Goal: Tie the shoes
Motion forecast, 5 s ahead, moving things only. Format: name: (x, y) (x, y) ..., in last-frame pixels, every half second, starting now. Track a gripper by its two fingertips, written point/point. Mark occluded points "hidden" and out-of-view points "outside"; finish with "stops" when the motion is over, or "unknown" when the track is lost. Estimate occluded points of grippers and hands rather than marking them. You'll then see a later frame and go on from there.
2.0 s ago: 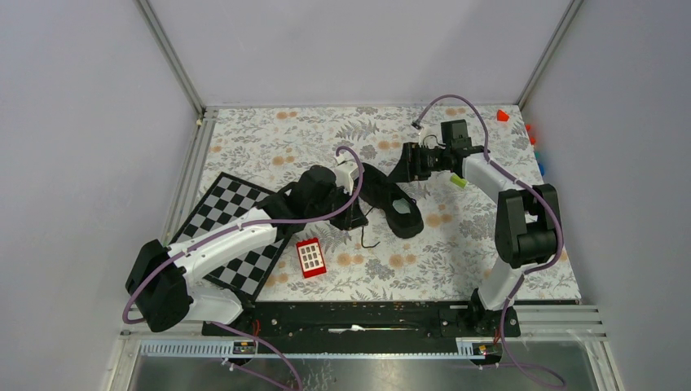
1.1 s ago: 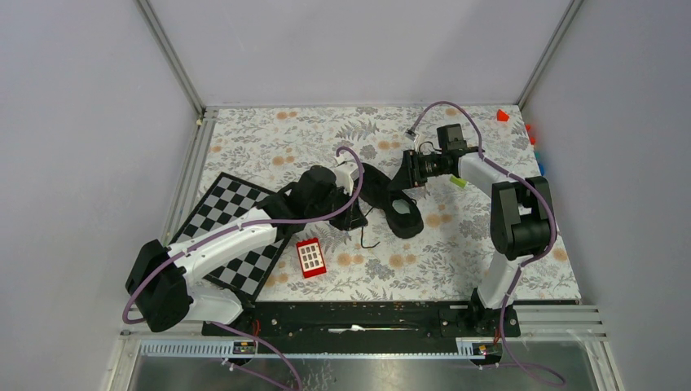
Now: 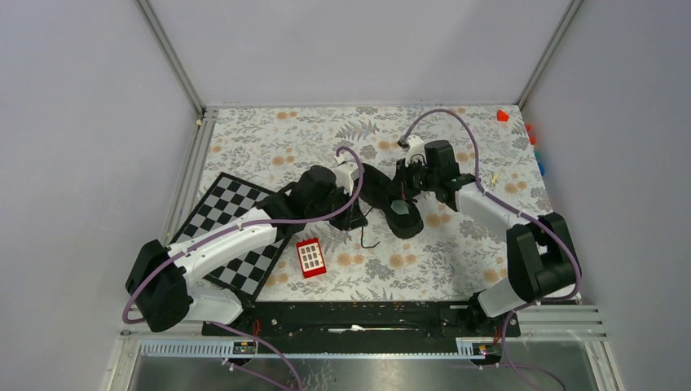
black shoe with laces: (391, 201) (393, 202) (397, 210) (398, 227) stops
robot's right gripper: (387, 189)/(387, 189) (400, 180)/(400, 180) (409, 191)/(409, 191) (411, 212)/(411, 212) (399, 214)/(414, 214) (401, 216)/(415, 215) (405, 222)/(406, 222) (405, 222)/(405, 222) (399, 217)/(399, 217) (402, 217)/(402, 217) (405, 212)/(405, 212)

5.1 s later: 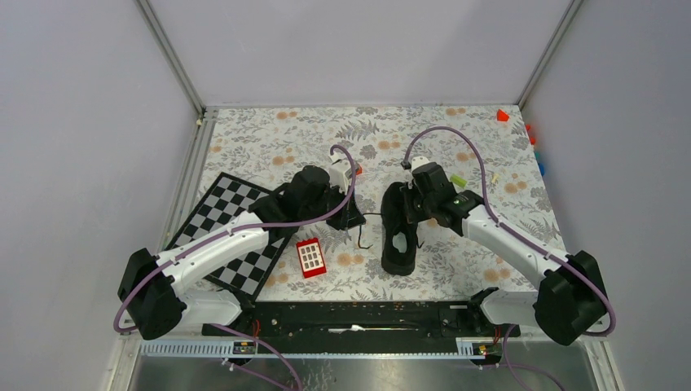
black shoe with laces: (398, 228) (398, 228) (398, 228) (398, 228) (398, 228) (398, 228) (405, 238) (406, 242) stops
robot's right gripper: (405, 212)/(405, 212) (406, 219)/(408, 218) (399, 215)/(411, 210) (403, 208)/(414, 206) (403, 210)/(403, 210) (405, 212)/(405, 212) (408, 217)/(408, 217) (404, 227)/(407, 227) (397, 238)/(403, 235) (404, 243)/(410, 240) (401, 244)/(406, 240)

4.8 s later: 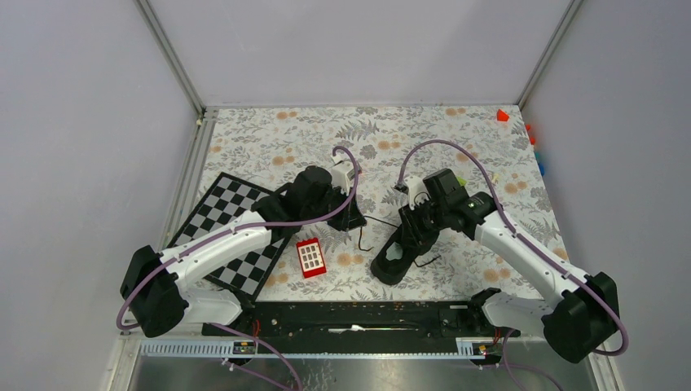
robot's left gripper: (365, 222)/(366, 222) (364, 223)/(365, 223) (364, 223)/(364, 223) (362, 231)/(363, 231) (362, 231)/(362, 232) (359, 235)/(360, 235) stops
robot's right gripper: (402, 243)/(407, 239) (405, 240)/(405, 240) (414, 226)/(414, 226) (413, 225)/(413, 225) (421, 211)/(421, 211) (413, 209)/(424, 209) (412, 216)/(427, 215) (416, 211)/(430, 212) (416, 219)/(424, 220) (418, 207)/(425, 208) (412, 206)/(419, 208)

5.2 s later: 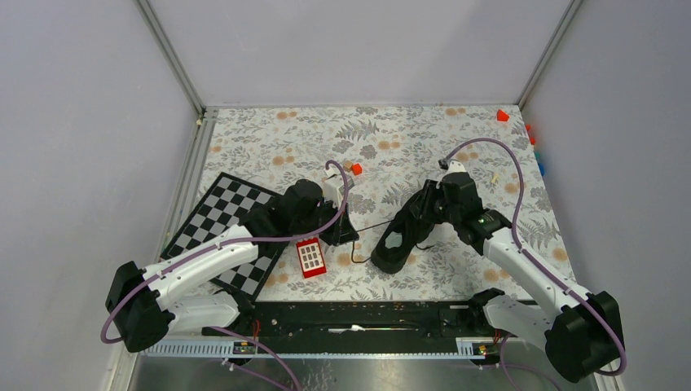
robot's right gripper: (411, 207)/(418, 208) (408, 212)/(415, 213) (408, 209)/(415, 210) (411, 214)/(417, 214) (408, 221)/(414, 221) (409, 226)/(410, 226) (407, 225)/(407, 225) (406, 220)/(406, 220) (404, 226)/(404, 226) stops

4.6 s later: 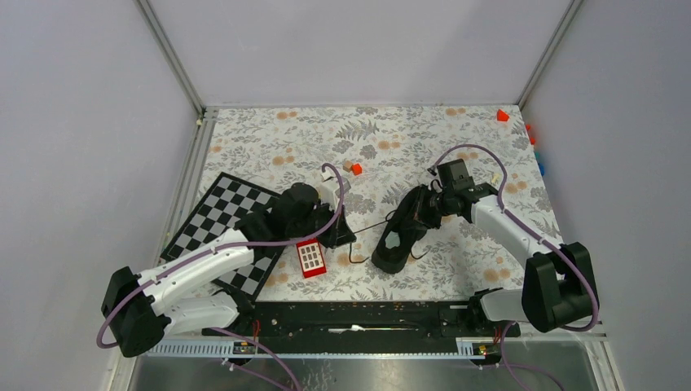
robot's right gripper: (401, 226)/(401, 226) (399, 223)/(399, 223) (401, 217)/(401, 217) (400, 214)/(400, 214) (406, 213)/(406, 213) (403, 213)/(403, 213) (398, 211)/(398, 211) (400, 215)/(400, 215) (399, 210)/(405, 213) (397, 209)/(405, 211) (400, 215)/(409, 217)

